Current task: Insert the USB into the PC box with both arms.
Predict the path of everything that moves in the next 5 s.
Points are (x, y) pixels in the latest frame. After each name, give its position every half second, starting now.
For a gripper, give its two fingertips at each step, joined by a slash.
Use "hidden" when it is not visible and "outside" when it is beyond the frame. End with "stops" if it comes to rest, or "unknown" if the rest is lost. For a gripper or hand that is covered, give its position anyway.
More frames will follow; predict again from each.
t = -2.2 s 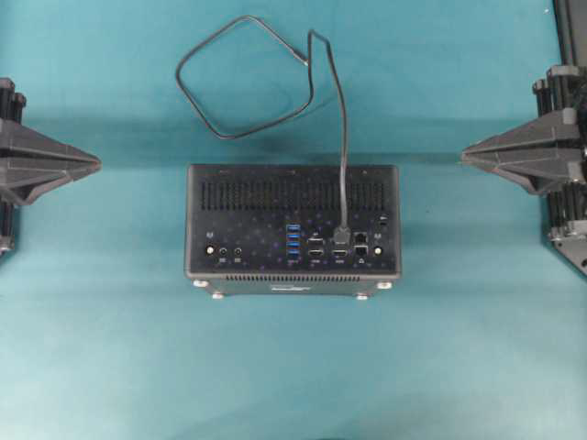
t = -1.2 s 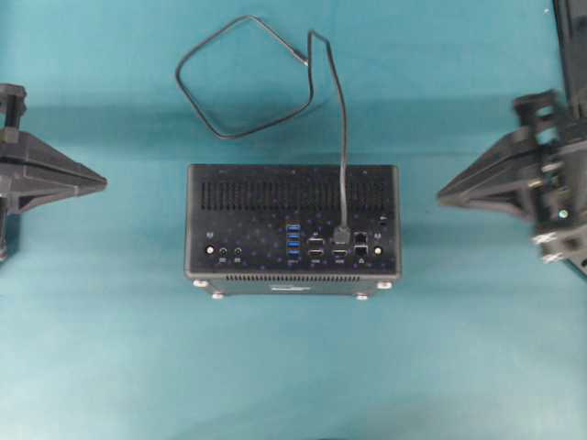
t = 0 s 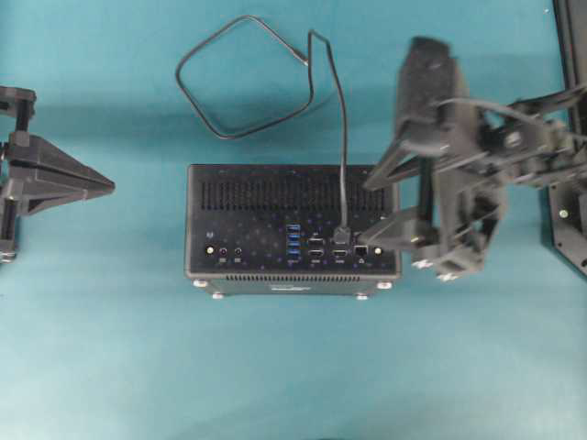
black USB cable: (280, 112) (280, 112) (280, 112) (280, 112) (280, 112) (280, 112) (273, 107) (264, 100) (257, 97) stops
robot's right gripper: (369, 242)/(375, 181) (346, 258)/(351, 196) (342, 260)/(348, 203) (343, 256)/(349, 200) (339, 250)/(343, 204) (338, 237)/(340, 218) (334, 228)/(334, 219) (297, 210)/(298, 201) (288, 207)/(289, 198) (290, 212)/(291, 203) (292, 220)/(293, 212)

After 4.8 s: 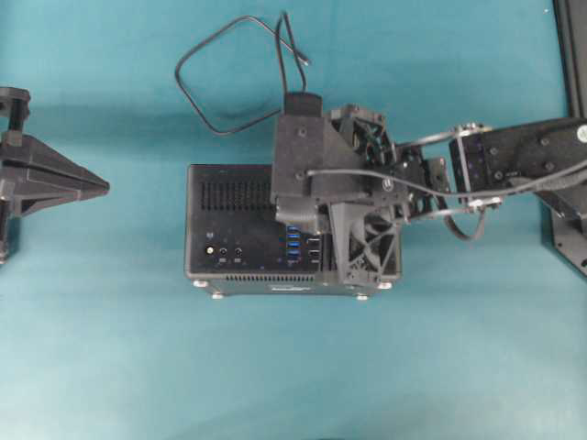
robot's right gripper: (290, 217)/(291, 209) (295, 221)/(295, 213) (296, 231)/(296, 222) (296, 229)/(296, 221) (296, 225)/(296, 216) (297, 231)/(297, 223) (296, 227)/(296, 218) (294, 249)/(294, 202) (285, 226)/(286, 185) (289, 215)/(289, 211) (286, 221)/(286, 217)

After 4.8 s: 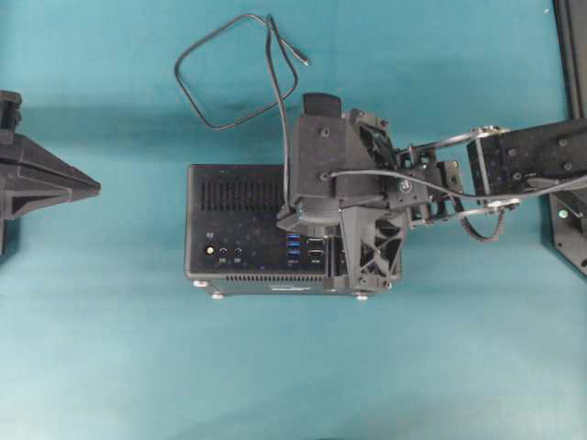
robot's right gripper: (287, 220)/(287, 215) (286, 221)/(286, 214) (287, 234)/(289, 187) (293, 236)/(295, 190) (295, 220)/(295, 215) (294, 230)/(294, 225) (292, 221)/(292, 216) (293, 233)/(293, 228) (298, 226)/(298, 221) (297, 236)/(298, 231) (297, 227)/(298, 222)

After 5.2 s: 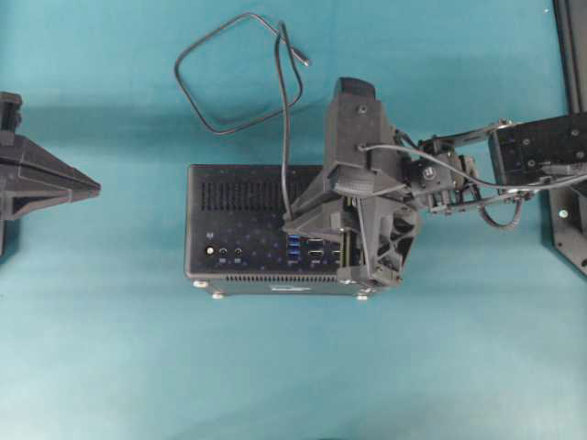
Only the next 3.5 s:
robot's right gripper: (299, 233)/(299, 228) (297, 224)/(298, 219) (302, 225)/(303, 214) (299, 242)/(302, 195) (331, 232)/(332, 182) (367, 225)/(366, 174) (406, 220)/(404, 170) (434, 216)/(431, 167)

